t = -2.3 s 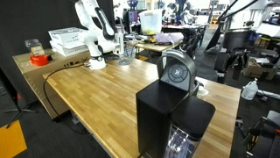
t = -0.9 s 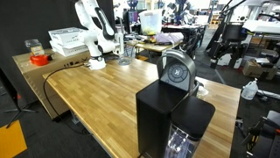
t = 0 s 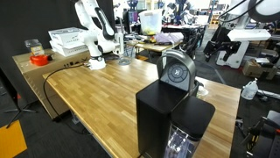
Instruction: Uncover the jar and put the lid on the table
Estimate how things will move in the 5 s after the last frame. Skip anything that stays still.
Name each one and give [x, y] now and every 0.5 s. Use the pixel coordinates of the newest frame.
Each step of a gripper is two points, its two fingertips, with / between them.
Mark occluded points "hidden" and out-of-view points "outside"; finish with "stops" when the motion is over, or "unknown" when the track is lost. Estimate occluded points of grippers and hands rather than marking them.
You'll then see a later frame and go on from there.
gripper: [223, 60]/[207, 61] [220, 61]/[204, 61] [220, 61]/[205, 62] [217, 73]/[202, 75] [209, 81]/[195, 83] [208, 82]/[194, 85] [206, 84]/[193, 85] [208, 85]/[195, 87] [209, 88]/[195, 90] stops

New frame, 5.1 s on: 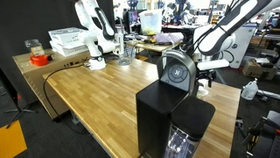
small clear jar lid: [202, 91] [202, 91] [202, 91] [202, 91] [202, 90] [200, 88] [199, 85] [203, 83] [207, 92] [208, 105] [210, 115]
gripper: [209, 86]/[195, 89] [209, 88]/[195, 91] [206, 88]/[196, 90] [203, 88]/[198, 88] [203, 88]/[198, 88] [201, 85]/[197, 86] [198, 80]/[194, 81] [202, 80]/[197, 81] [217, 83]/[211, 84] [216, 97]/[210, 97] [208, 114]/[202, 113]

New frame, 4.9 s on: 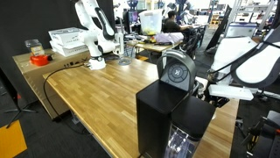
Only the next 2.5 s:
small clear jar lid: [210, 115] hidden hidden [207, 124] stops
gripper: [210, 111]/[204, 110] [206, 116]/[200, 114] [206, 115]/[200, 113] [207, 119]/[201, 117] [207, 120]/[194, 114] [209, 114]/[193, 105]

